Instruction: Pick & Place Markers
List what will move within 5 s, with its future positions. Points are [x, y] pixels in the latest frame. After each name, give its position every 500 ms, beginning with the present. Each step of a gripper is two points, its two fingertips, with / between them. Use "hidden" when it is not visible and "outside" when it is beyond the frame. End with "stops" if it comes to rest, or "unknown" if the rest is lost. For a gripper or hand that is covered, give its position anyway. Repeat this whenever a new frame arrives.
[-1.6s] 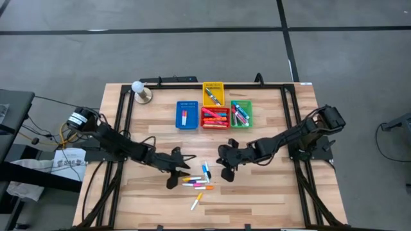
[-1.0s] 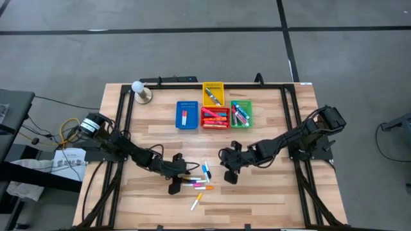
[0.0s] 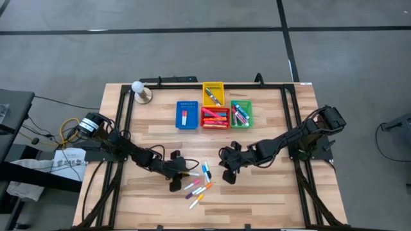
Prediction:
white marker with yellow cap: [190, 173] [191, 155] [192, 136] [189, 116] [187, 107] [194, 118] stops
robot's left gripper: [187, 171]/[187, 175] [192, 169]/[193, 172] [197, 146]/[199, 148] [189, 116]/[191, 118] [187, 107]/[189, 108] [190, 113]/[194, 115] [196, 140]/[199, 143] [191, 166]/[192, 172] [194, 180]/[195, 186] stops

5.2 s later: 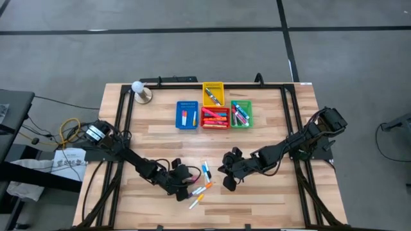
white marker with pink cap: [190, 182] [189, 178] [190, 169] [192, 135] [187, 109] [186, 110] [187, 119] stops
robot's left gripper: [192, 175]/[193, 182] [191, 176]/[191, 177] [193, 169]/[193, 171] [196, 127]/[197, 128] [190, 105]/[191, 106] [187, 109]/[189, 110] [190, 112]/[193, 114] [197, 148]/[198, 151] [182, 181]/[181, 184] [167, 175]/[166, 178] [171, 182]/[170, 186]
robot's right gripper: [218, 170]/[218, 170] [218, 170]/[219, 169] [219, 170]/[219, 169] [217, 166]/[217, 165] [219, 161]/[219, 160] [220, 158]/[221, 157] [221, 158]/[222, 158] [222, 161]/[222, 160] [203, 158]/[203, 157] [200, 161]/[200, 160] [200, 171]/[200, 171]

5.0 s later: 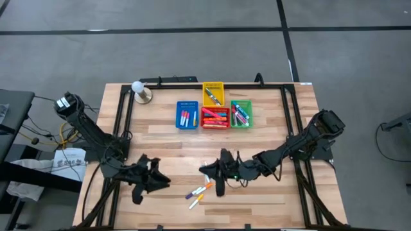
robot's left gripper: [171, 182]/[170, 186] [178, 185]/[176, 189] [178, 185]/[176, 189] [177, 187]/[175, 190] [175, 173]/[173, 177] [171, 180]/[169, 185] stops
robot's right gripper: [200, 171]/[200, 171] [201, 176]/[201, 176] [203, 176]/[203, 176] [204, 177]/[204, 176] [199, 175]/[200, 174] [201, 181]/[201, 179] [201, 186]/[202, 184] [204, 171]/[205, 169] [203, 167]/[206, 164] [206, 168]/[209, 165] [208, 170]/[211, 167]

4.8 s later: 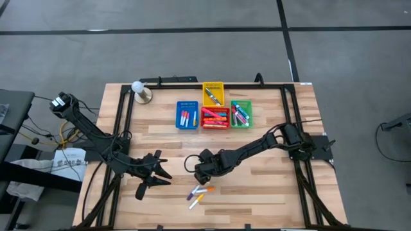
robot's left gripper: [172, 179]/[171, 184] [172, 179]/[171, 184] [172, 179]/[171, 184] [170, 182]/[168, 186] [152, 177]/[149, 181] [157, 166]/[154, 170] [163, 150]/[162, 154] [164, 142]/[163, 147] stops
robot's right gripper: [208, 169]/[211, 166] [210, 169]/[211, 169] [205, 170]/[205, 169] [189, 162]/[190, 161] [180, 151]/[180, 150] [178, 132]/[178, 131] [184, 103]/[185, 102] [183, 102]/[184, 101] [180, 107]/[182, 106] [183, 111]/[185, 109] [182, 112]/[187, 109]

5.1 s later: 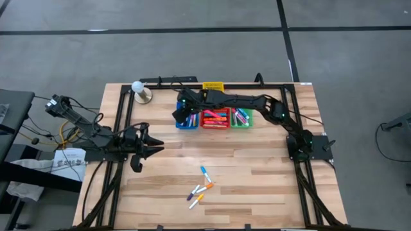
robot's left gripper: [165, 144]/[164, 148] [166, 145]/[166, 149] [167, 144]/[166, 148] [175, 167]/[174, 170] [179, 176]/[178, 179] [191, 177]/[191, 180] [185, 184]/[184, 187] [179, 193]/[179, 195] stops
robot's right gripper: [181, 112]/[185, 109] [186, 113]/[190, 108] [194, 128]/[196, 121] [203, 164]/[207, 157] [219, 179]/[223, 173] [219, 176]/[222, 171] [206, 173]/[209, 168] [204, 174]/[207, 171] [202, 169]/[207, 164] [203, 169]/[208, 164] [203, 173]/[207, 168]

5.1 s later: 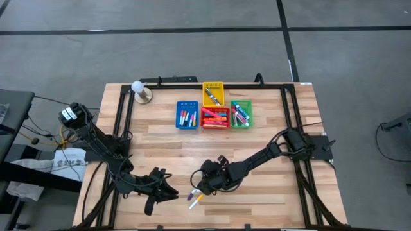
white marker with blue cap: hidden hidden hidden hidden [182, 140] [184, 108] [185, 113] [185, 114] [187, 115] [189, 118] [189, 119]
robot's left gripper: [179, 195]/[178, 198] [179, 195]/[178, 198] [179, 195]/[178, 198] [170, 197]/[169, 200] [158, 186]/[156, 190] [160, 155]/[160, 159] [160, 145]/[161, 149] [160, 146]/[161, 149] [161, 149]/[162, 153] [160, 152]/[160, 156] [165, 169]/[165, 172]
robot's right gripper: [204, 175]/[208, 169] [206, 174]/[209, 170] [208, 171]/[209, 170] [194, 162]/[196, 160] [179, 137]/[179, 136] [181, 104]/[182, 104] [180, 110]/[181, 109] [180, 110]/[182, 109] [183, 111]/[184, 110] [186, 116]/[193, 112] [192, 134]/[196, 125]

